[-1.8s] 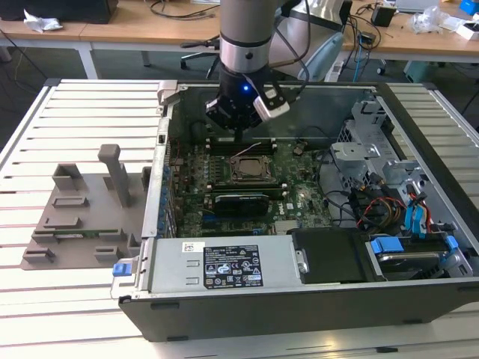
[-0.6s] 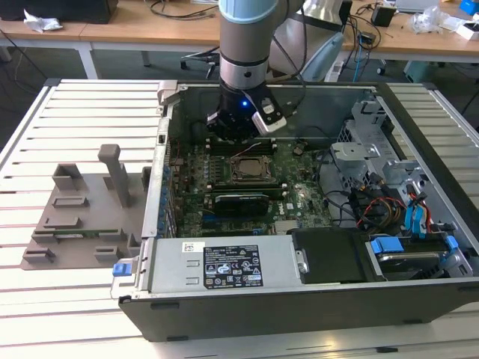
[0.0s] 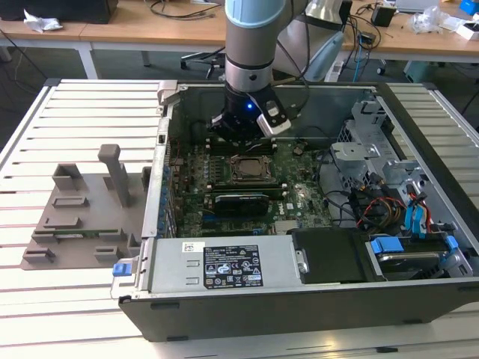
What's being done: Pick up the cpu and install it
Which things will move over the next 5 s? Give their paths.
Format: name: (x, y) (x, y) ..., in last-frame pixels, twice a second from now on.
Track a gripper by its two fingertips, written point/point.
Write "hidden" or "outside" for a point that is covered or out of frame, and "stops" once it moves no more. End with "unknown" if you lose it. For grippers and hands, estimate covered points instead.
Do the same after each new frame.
gripper: (241, 152)/(241, 152) (241, 152)/(241, 152) (239, 151)/(238, 151) (240, 153)/(239, 153) (243, 152)/(243, 152) (246, 153)/(246, 153) (249, 154)/(249, 154) (252, 155)/(252, 155) (255, 155)/(255, 156) stops

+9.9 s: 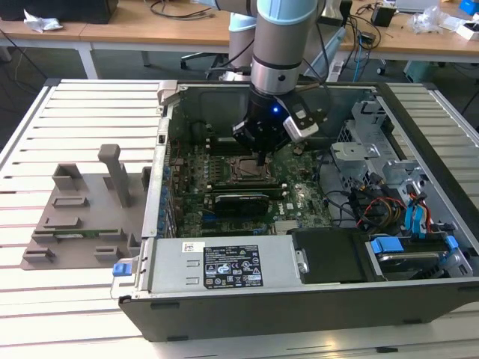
gripper: (260, 163)/(260, 163) (261, 160)/(260, 160) (261, 156)/(261, 156) (262, 153)/(262, 153) (263, 149)/(262, 149) (263, 144)/(263, 144) (264, 143)/(263, 143) (264, 143)/(263, 143) (264, 143)/(263, 143) (264, 146)/(264, 146) (264, 148)/(264, 148)

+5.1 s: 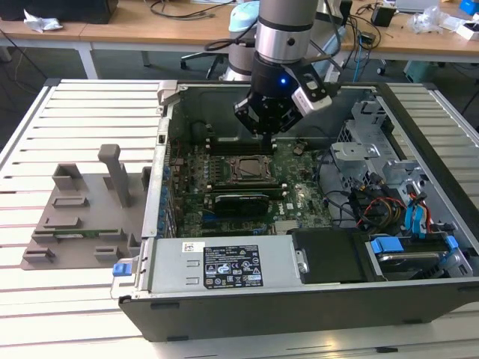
gripper: (264, 148)/(264, 148) (265, 150)/(264, 150) (265, 153)/(265, 153) (265, 153)/(264, 153) (265, 153)/(264, 153) (265, 154)/(264, 154) (263, 160)/(263, 160) (259, 166)/(259, 166) (258, 170)/(258, 170) (257, 173)/(256, 173) (251, 172)/(251, 172)

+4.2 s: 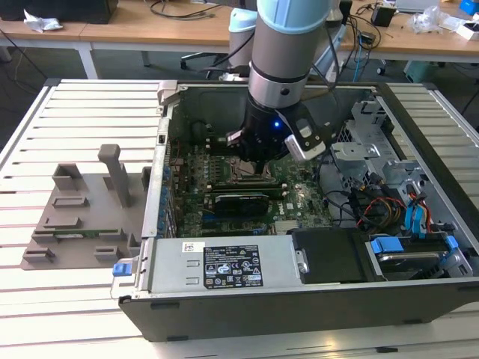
gripper: (258, 171)/(258, 171) (254, 173)/(254, 173) (250, 173)/(250, 173) (247, 176)/(247, 176) (245, 178)/(245, 178) (243, 179)/(243, 179) (239, 180)/(238, 180) (236, 183)/(236, 183) (233, 183)/(232, 183) stops

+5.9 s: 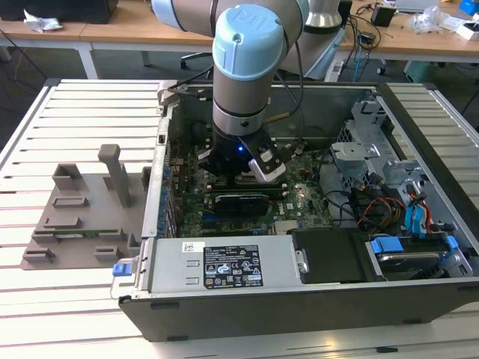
gripper: (231, 181)/(231, 181) (231, 181)/(230, 181) (231, 181)/(231, 181) (233, 178)/(232, 178) (240, 177)/(239, 177) (249, 176)/(249, 176) (257, 174)/(256, 174) (266, 171)/(265, 171) (272, 169)/(272, 169) (277, 167)/(277, 167) (280, 166)/(279, 166)

